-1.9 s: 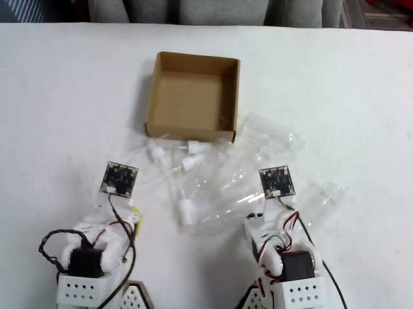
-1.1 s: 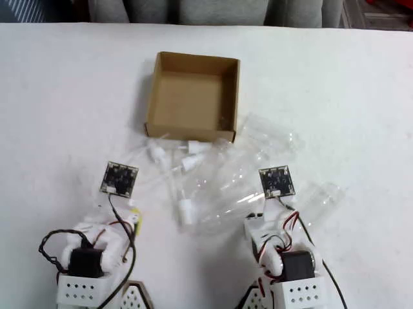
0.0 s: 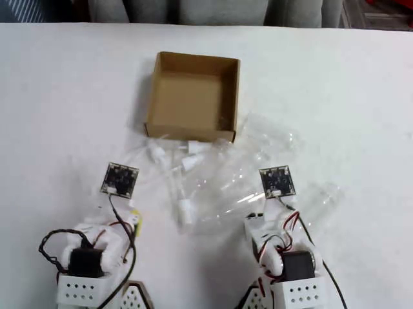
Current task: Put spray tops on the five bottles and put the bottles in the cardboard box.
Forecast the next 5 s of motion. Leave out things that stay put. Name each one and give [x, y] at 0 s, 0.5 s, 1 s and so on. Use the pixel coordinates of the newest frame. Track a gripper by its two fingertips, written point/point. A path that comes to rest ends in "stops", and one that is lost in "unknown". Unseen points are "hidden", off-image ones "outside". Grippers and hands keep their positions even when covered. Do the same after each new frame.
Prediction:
clear plastic bottle: [240, 176] [240, 176] [240, 176] [240, 176] [240, 176] [240, 176] [244, 173] [252, 170] [257, 173] [261, 177] [273, 178]
left gripper: [127, 209]/[134, 211] [127, 209]/[134, 210] [127, 209]/[134, 210] [128, 209]/[135, 210] [128, 208]/[135, 209] [124, 203]/[132, 205] [122, 201]/[130, 203] stops
right gripper: [254, 213]/[260, 213] [298, 190]/[304, 192] [352, 178]/[357, 182] [314, 191]/[322, 189] [277, 202]/[285, 195] [240, 209]/[245, 197] [216, 214]/[221, 197] [215, 212]/[225, 194] [219, 207]/[237, 192] [223, 203]/[248, 190] [216, 210]/[247, 194]

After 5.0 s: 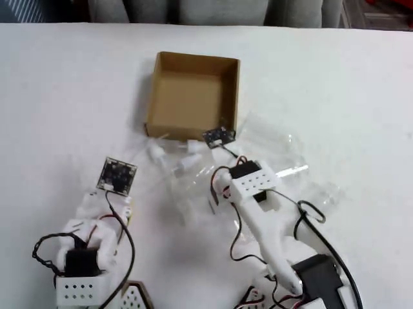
white spray top: [185, 205] [185, 205] [183, 205] [182, 203] hidden hidden [365, 200] [365, 207] [381, 210] [383, 211] [389, 214]
right gripper: [216, 210]/[247, 194] [218, 192]/[240, 180] [179, 213]/[203, 193] [179, 213]/[192, 203] [216, 200]/[229, 192] [253, 187]/[266, 180] [361, 201]/[374, 207] [362, 211]/[375, 218] [379, 212]/[390, 221] [383, 213]/[393, 223] [390, 212]/[399, 223]

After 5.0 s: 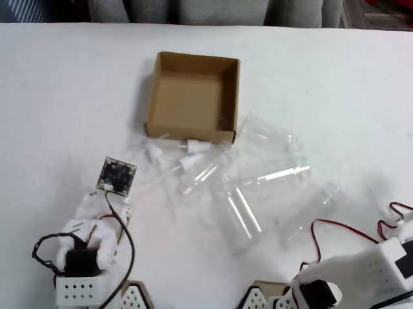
white spray top: [389, 214] [396, 208] [392, 185] [376, 156] [375, 156] [373, 155] [371, 156] [371, 160] [360, 178] hidden hidden
clear plastic bottle: [313, 209] [313, 209] [313, 209] [313, 209] [313, 209] [313, 209] [313, 209] [313, 209] [313, 209] [310, 207] [303, 200]
left gripper: [122, 201]/[130, 203] [122, 201]/[130, 203] [122, 201]/[130, 203] [122, 201]/[130, 203] [122, 201]/[130, 203] [122, 201]/[130, 203] [124, 201]/[131, 203] [129, 200]/[136, 203] [143, 181]/[152, 184] [185, 174]/[198, 179] [226, 180]/[241, 186]
right gripper: [390, 212]/[399, 223] [398, 203]/[408, 215] [396, 178]/[405, 190] [380, 149]/[389, 161] [377, 149]/[387, 160] [375, 148]/[385, 159] [373, 149]/[384, 160] [373, 153]/[383, 163] [359, 172]/[370, 182] [327, 201]/[340, 208] [312, 212]/[325, 217]

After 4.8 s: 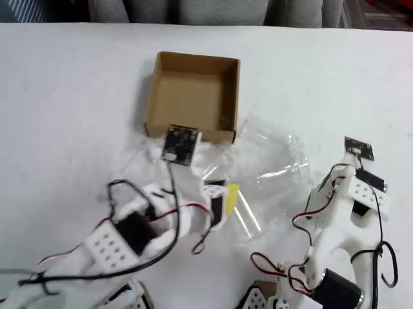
clear plastic bottle: [237, 213] [238, 214] [239, 214] [237, 221] [221, 232] [202, 237] [197, 240] [196, 242] [196, 242] [190, 239] [186, 212]
left gripper: [225, 180]/[238, 184] [227, 181]/[245, 188] [230, 181]/[253, 193] [229, 187]/[254, 201] [219, 198]/[242, 215] [207, 203]/[242, 225] [202, 204]/[242, 229] [199, 204]/[235, 226] [199, 205]/[232, 227] [196, 206]/[221, 225] [188, 183]/[215, 200]
right gripper: [312, 212]/[325, 218] [312, 212]/[325, 217] [311, 212]/[324, 217] [311, 212]/[324, 217] [311, 212]/[324, 217] [311, 212]/[324, 217] [311, 212]/[324, 217] [311, 212]/[324, 217] [311, 212]/[324, 217] [311, 212]/[324, 217] [301, 175]/[315, 176]

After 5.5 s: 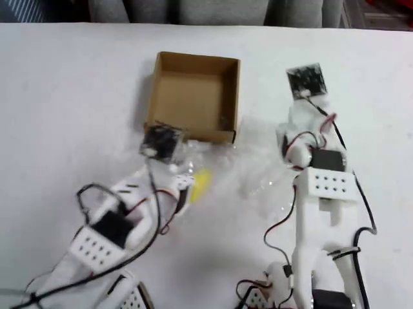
white spray top: hidden [213, 21] [203, 37] [191, 58] [178, 68] [166, 77] [176, 71] [180, 70] [180, 78] [180, 101] [180, 123]
clear plastic bottle: [183, 179] [171, 172] [172, 170] [176, 169] stops
left gripper: [179, 154]/[210, 171] [160, 148]/[197, 158] [162, 145]/[197, 157] [170, 144]/[199, 159] [169, 145]/[199, 162] [166, 145]/[197, 165] [170, 145]/[201, 164] [172, 145]/[201, 163] [172, 146]/[201, 163] [170, 146]/[202, 162] [168, 147]/[202, 161]
right gripper: [288, 129]/[304, 126] [216, 40]/[236, 32] [190, 36]/[214, 27] [175, 53]/[202, 44] [163, 64]/[189, 54] [150, 74]/[175, 64] [161, 68]/[186, 58] [165, 67]/[190, 57] [165, 76]/[190, 66] [165, 100]/[190, 89] [166, 124]/[189, 113]

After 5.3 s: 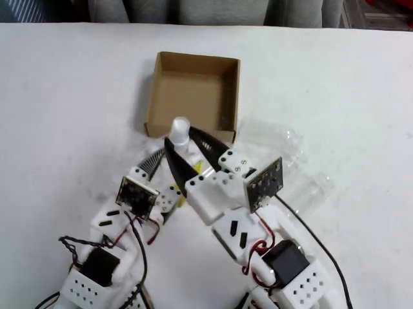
white spray top: [179, 136] [179, 140] [178, 142] [175, 148] [174, 150] [174, 150] [174, 148] [176, 145] [170, 137] [156, 125] [146, 116]
clear plastic bottle: [176, 170] [175, 170] [174, 171] [174, 171] [174, 171] [174, 171] [174, 171] [174, 169] [170, 161] [163, 149] [157, 140]
left gripper: [167, 147]/[202, 160] [167, 147]/[202, 160] [166, 147]/[201, 160] [165, 147]/[201, 160] [165, 147]/[201, 160] [165, 147]/[201, 160] [166, 147]/[201, 160] [167, 147]/[202, 160] [160, 140]/[197, 151] [147, 129]/[189, 136] [137, 120]/[183, 124]
right gripper: [166, 138]/[189, 127] [166, 141]/[189, 131] [165, 144]/[187, 133] [163, 152]/[191, 134] [169, 160]/[200, 138] [168, 175]/[180, 167] [164, 165]/[171, 160] [171, 164]/[177, 160] [182, 167]/[188, 164] [194, 170]/[199, 167] [203, 172]/[208, 170]

